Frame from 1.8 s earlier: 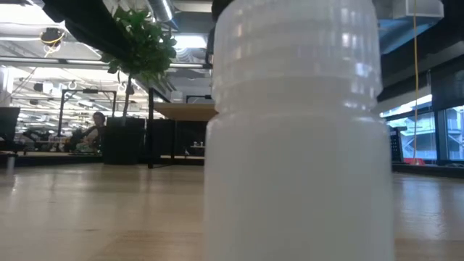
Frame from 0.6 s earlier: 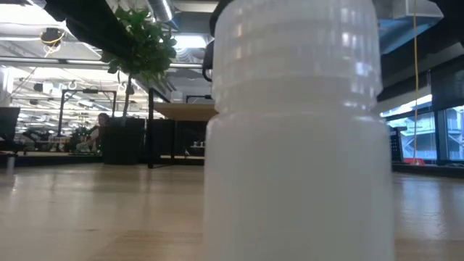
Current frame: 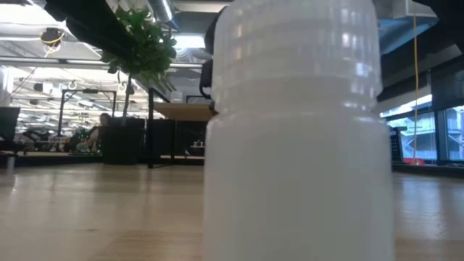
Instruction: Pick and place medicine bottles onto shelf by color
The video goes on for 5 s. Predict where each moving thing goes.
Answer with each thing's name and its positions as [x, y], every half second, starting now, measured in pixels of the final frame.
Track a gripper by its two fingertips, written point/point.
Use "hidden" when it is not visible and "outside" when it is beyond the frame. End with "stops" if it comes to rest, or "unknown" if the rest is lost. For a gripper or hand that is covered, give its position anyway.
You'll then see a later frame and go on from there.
robot's left gripper: [133, 59]/[133, 50] [133, 59]/[133, 50] [133, 59]/[133, 50] [133, 59]/[133, 50] [133, 59]/[133, 50] [133, 59]/[133, 50] [132, 60]/[132, 51] [140, 51]/[145, 44] [141, 52]/[147, 45] [146, 56]/[155, 51] [145, 56]/[155, 52]
robot's right gripper: [229, 161]/[215, 156] [229, 161]/[218, 156] [228, 160]/[220, 157] [226, 159]/[218, 156] [225, 158]/[219, 156] [223, 141]/[218, 140] [245, 89]/[242, 92] [267, 63]/[269, 67] [283, 76]/[287, 78] [288, 92]/[292, 93] [287, 99]/[292, 100]

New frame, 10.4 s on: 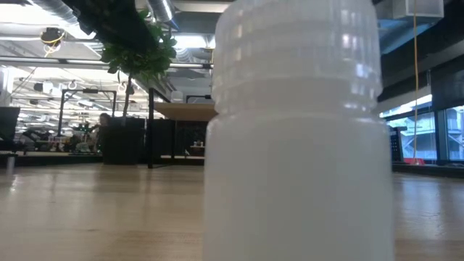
robot's left gripper: [147, 53]/[158, 49] [147, 53]/[158, 49] [147, 53]/[158, 49] [147, 54]/[157, 50] [147, 54]/[157, 50] [143, 63]/[149, 57] [136, 70]/[139, 61] [137, 70]/[140, 61] [139, 67]/[144, 60] [149, 59]/[149, 51] [152, 56]/[151, 47]
robot's right gripper: [289, 107]/[294, 108] [287, 109]/[296, 110] [286, 107]/[296, 109] [285, 102]/[295, 103] [282, 73]/[291, 75] [279, 41]/[283, 44] [308, 23]/[302, 31] [372, 41]/[367, 47] [433, 75]/[452, 73] outside outside

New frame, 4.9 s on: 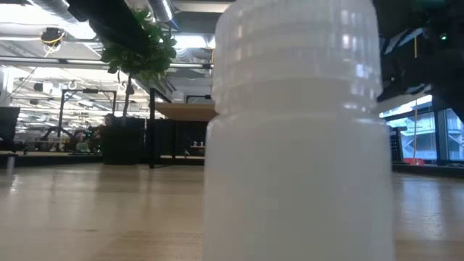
robot's left gripper: [152, 56]/[151, 47] [152, 56]/[151, 47] [152, 56]/[151, 47] [152, 56]/[151, 47] [152, 56]/[151, 47] [152, 56]/[151, 48] [152, 56]/[150, 48] [152, 56]/[150, 49] [151, 56]/[148, 49] [145, 52]/[139, 42] [145, 52]/[139, 41]
robot's right gripper: outside outside outside outside outside outside [427, 124]/[438, 128] [348, 87]/[354, 94] [271, 85]/[274, 91] [248, 123]/[250, 125] [240, 150]/[242, 150]

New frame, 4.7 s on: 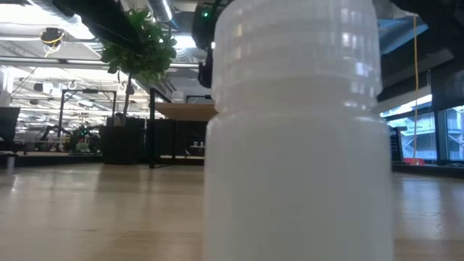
robot's left gripper: [145, 52]/[139, 41] [145, 52]/[139, 41] [145, 52]/[139, 41] [145, 52]/[139, 41] [145, 52]/[139, 41] [144, 52]/[139, 41] [147, 57]/[146, 45] [159, 64]/[162, 54] [196, 67]/[192, 57] [209, 118]/[211, 118] [227, 136]/[233, 139]
robot's right gripper: [242, 139]/[244, 140] [240, 151]/[242, 150] [239, 151]/[240, 150] [236, 150]/[237, 150] [235, 149]/[236, 149] [233, 113]/[234, 117] [271, 65]/[271, 66] [306, 34]/[299, 45] [317, 17]/[303, 34] [306, 17]/[295, 31] [305, 15]/[295, 30]

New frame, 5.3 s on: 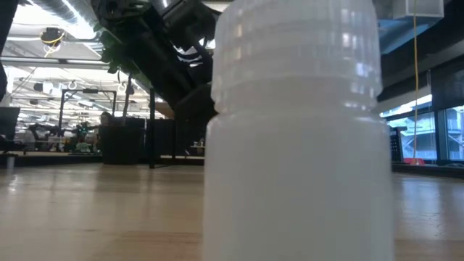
small white medicine bottle: hidden hidden hidden hidden hidden [204, 82] [188, 69] [179, 85] [176, 94] stops
robot's left gripper: [227, 145]/[232, 149] [228, 143]/[234, 147] [229, 144]/[233, 147] [230, 144]/[232, 146] [232, 111]/[235, 109] [206, 64]/[210, 60] [183, 61]/[189, 59] [174, 77]/[179, 75] [177, 88]/[182, 88] stops
robot's right gripper: [305, 16]/[295, 30] [305, 15]/[295, 30] [305, 16]/[295, 30] [305, 16]/[295, 30] [299, 22]/[292, 33] [289, 27]/[288, 33] stops

